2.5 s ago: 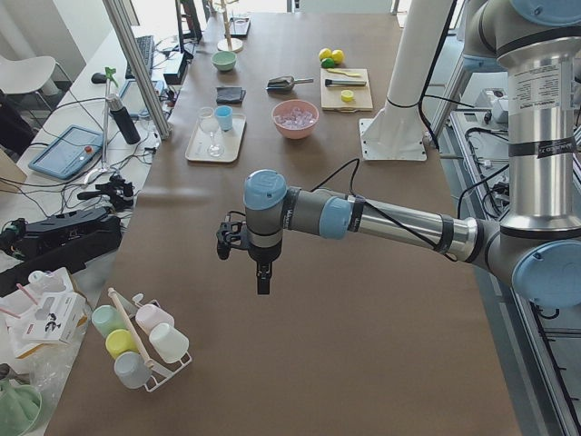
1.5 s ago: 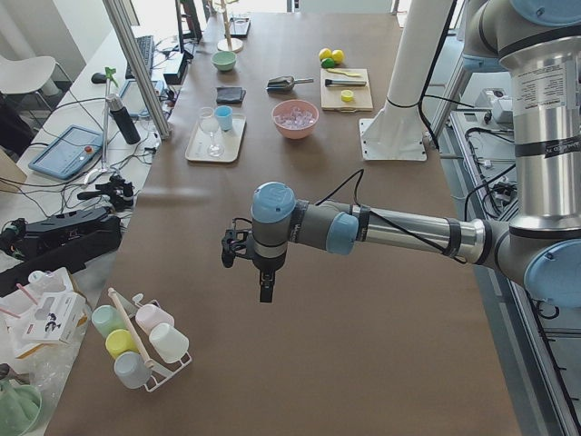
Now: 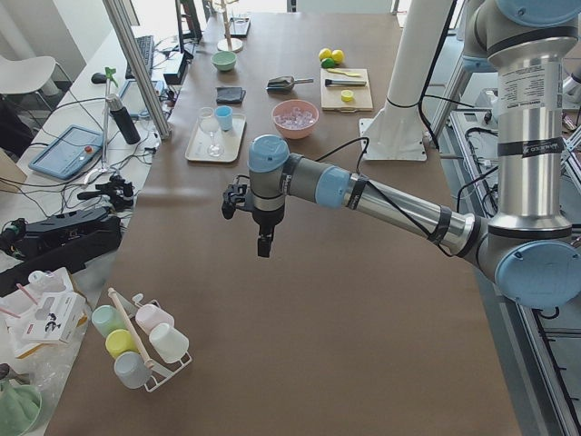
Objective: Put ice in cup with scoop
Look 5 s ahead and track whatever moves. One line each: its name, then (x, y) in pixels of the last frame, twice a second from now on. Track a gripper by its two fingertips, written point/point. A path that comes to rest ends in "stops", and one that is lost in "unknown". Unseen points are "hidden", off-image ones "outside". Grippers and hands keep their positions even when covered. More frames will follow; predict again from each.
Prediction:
robot's left gripper: (265, 256)/(271, 229) (259, 219)/(271, 195) (270, 182)/(287, 163) (272, 171)/(291, 156) (268, 161)/(289, 150) (262, 153)/(284, 147) (271, 143)/(293, 144) (279, 138)/(300, 139) stops
robot's right gripper: (297, 13)/(297, 6) (294, 30)/(295, 23) (298, 55)/(299, 47) (303, 77)/(304, 68) (307, 84)/(308, 75) (308, 87)/(309, 77) stops

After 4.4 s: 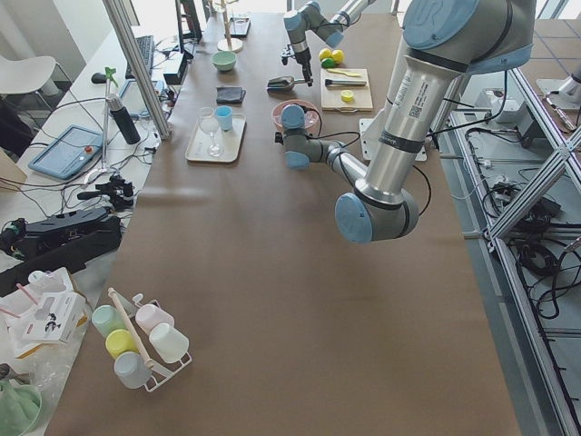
metal scoop: (284, 84) (284, 84) (284, 84) (284, 84) (284, 84) (284, 84) (284, 84) (284, 84) (285, 82) (286, 80) (276, 64)
robot's left gripper: (283, 143)/(304, 144) (281, 142)/(302, 144) (280, 140)/(300, 141) (283, 140)/(303, 141) (282, 139)/(302, 140) (273, 138)/(294, 140) (271, 137)/(292, 139) (272, 132)/(293, 135) (270, 131)/(291, 134) (271, 133)/(292, 136) (272, 136)/(293, 139)
robot's right gripper: (312, 86)/(312, 77) (308, 89)/(309, 80) (307, 88)/(307, 79) (306, 87)/(307, 79) (306, 86)/(307, 80) (304, 84)/(305, 77) (304, 85)/(305, 78) (307, 85)/(308, 79) (309, 84)/(309, 80) (310, 81)/(310, 79) (301, 62)/(300, 60)

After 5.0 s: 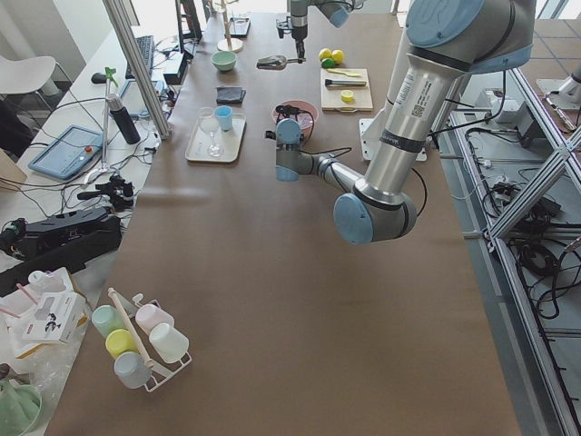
metal scoop: (275, 63) (274, 55) (275, 49) (279, 46) (283, 44) (290, 53) (297, 63) (301, 71) (303, 77) (306, 84) (307, 87)
robot's left gripper: (273, 136)/(294, 139) (279, 138)/(300, 140) (282, 140)/(303, 142) stops
robot's right gripper: (300, 60)/(299, 58) (293, 42)/(291, 39) (297, 37)/(294, 35) (303, 28)/(300, 26) (302, 24)/(298, 22) (307, 31)/(303, 30) (313, 37)/(309, 36) (317, 45)/(314, 44) (320, 52)/(316, 51) (321, 56)/(318, 54) (324, 59)/(320, 57)

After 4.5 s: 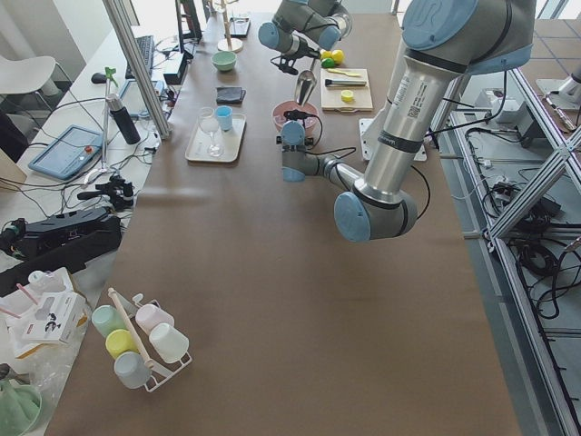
metal scoop: (306, 84) (307, 87) (308, 90) (309, 93) (307, 96) (305, 100) (303, 103) (302, 103) stops
robot's right gripper: (322, 56)/(318, 54) (324, 59)/(320, 57) (326, 61)/(323, 60) (327, 63)/(324, 61) (325, 66)/(321, 64) (323, 70)/(319, 68) (319, 75)/(316, 73) (317, 79)/(313, 77) (319, 77)/(315, 75) (317, 79)/(313, 77) (315, 82)/(311, 81)

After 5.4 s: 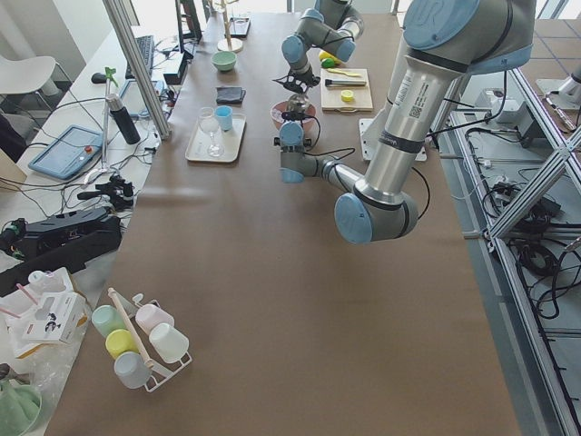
metal scoop: (297, 105) (298, 103) (299, 101) (300, 99) (302, 93) (304, 88) (292, 85) (279, 81) (265, 83) (252, 88) (245, 91)
robot's left gripper: (282, 144)/(303, 145) (282, 143)/(303, 145) (280, 142)/(301, 143) (279, 140)/(300, 141) (279, 139)/(299, 140) (276, 138)/(296, 139) (273, 145)/(294, 146) (272, 147)/(294, 147) (270, 153)/(292, 152) (264, 166)/(288, 163) (253, 194)/(277, 186)
robot's right gripper: (313, 85)/(309, 84) (313, 86)/(309, 84) (314, 84)/(310, 83) (315, 83)/(311, 82) (317, 79)/(313, 78) (319, 73)/(315, 72) (315, 70)/(311, 68) (307, 71)/(303, 69) (291, 75)/(289, 73) (278, 82)/(276, 79) (277, 78)/(275, 75)

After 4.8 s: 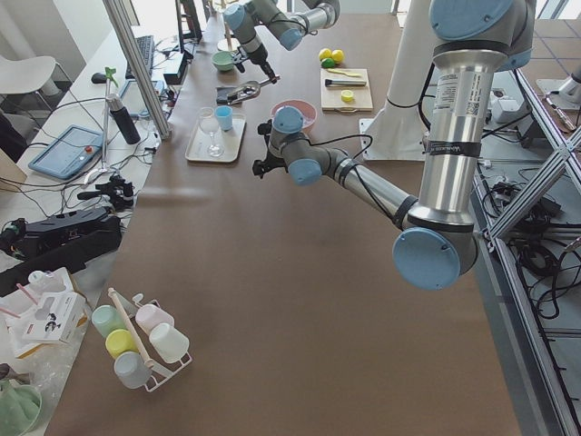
metal scoop: (246, 91) (245, 90) (244, 90) (243, 89) (247, 88) (247, 88) (247, 88) (246, 88) (248, 87) (258, 75) (269, 62)
robot's left gripper: (259, 181)/(283, 175) (246, 211)/(269, 200) (241, 231)/(263, 218) (252, 247)/(266, 225) (260, 257)/(264, 231) (260, 273)/(258, 245) (261, 281)/(256, 251) stops
robot's right gripper: (276, 80)/(275, 78) (274, 75)/(272, 72) (269, 73)/(268, 70) (271, 72)/(270, 70) (274, 72)/(273, 69) (275, 72)/(275, 69) (274, 71)/(274, 68) (274, 70)/(273, 68) (276, 68)/(275, 66) (284, 61)/(282, 59) (298, 52)/(297, 50)

